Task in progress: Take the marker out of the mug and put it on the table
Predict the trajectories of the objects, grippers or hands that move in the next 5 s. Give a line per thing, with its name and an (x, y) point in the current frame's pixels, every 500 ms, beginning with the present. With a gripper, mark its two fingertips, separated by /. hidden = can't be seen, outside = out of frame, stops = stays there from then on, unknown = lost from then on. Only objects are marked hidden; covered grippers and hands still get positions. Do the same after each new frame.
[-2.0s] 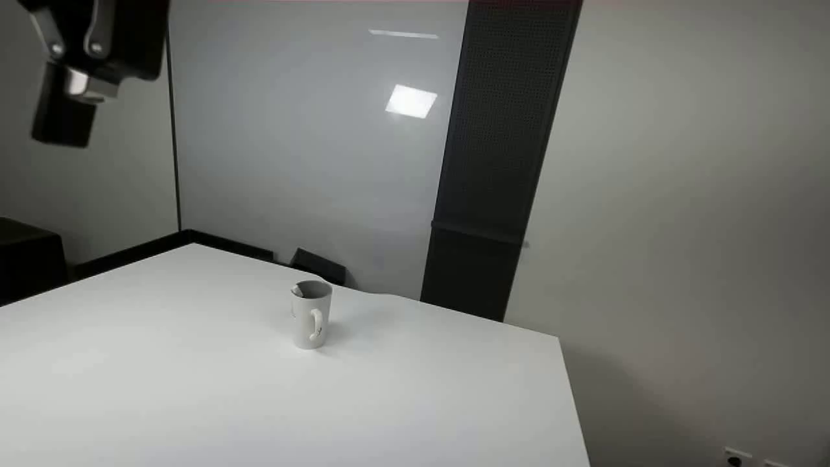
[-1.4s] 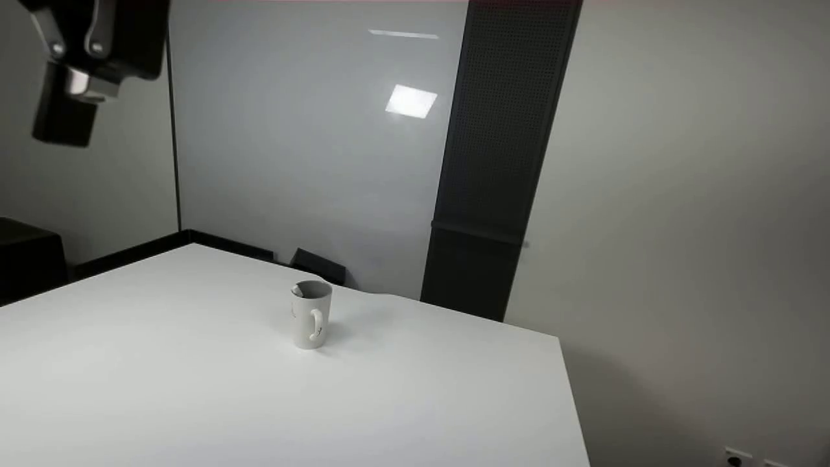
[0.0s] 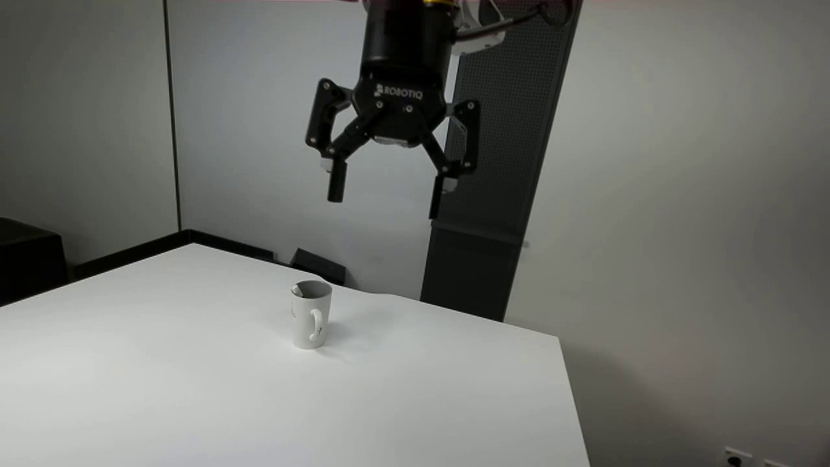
gripper: (431, 218)/(341, 203) (461, 236)/(392, 230) (428, 233)/(371, 231) (398, 237)/(348, 240) (366, 235)/(321, 242) (348, 245)/(304, 254) (336, 254)/(292, 263) (339, 254)/(296, 265) (319, 268)/(278, 283) (320, 275)/(281, 291) (323, 275)/(287, 291)

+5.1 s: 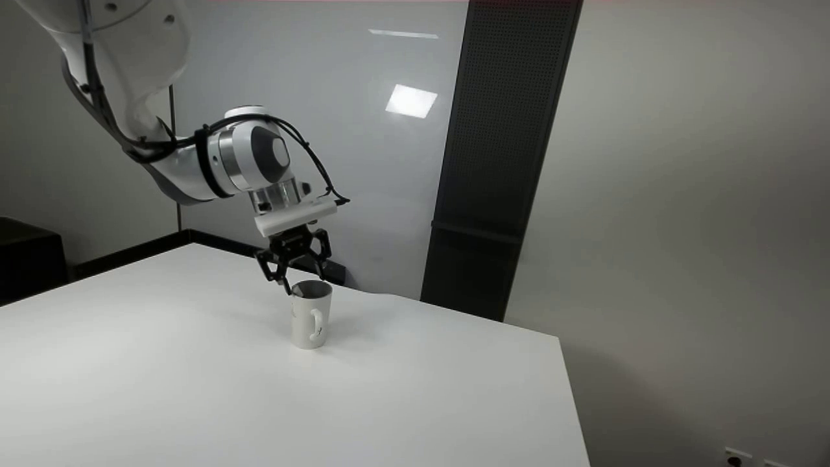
black and white marker: (306, 313) (316, 313) (321, 307) (326, 284) (328, 254) (322, 245) (304, 305) (262, 400) (249, 458) (276, 461) (276, 461)
gripper: (322, 278)/(290, 292) (315, 288)/(300, 295) (317, 285)/(306, 290) (325, 260)/(313, 264) (325, 226)/(314, 230) (322, 206)/(309, 210) (321, 264)/(304, 264) (287, 360)/(269, 355) (269, 421)/(251, 415) (313, 404)/(285, 402) (345, 348)/(300, 348)

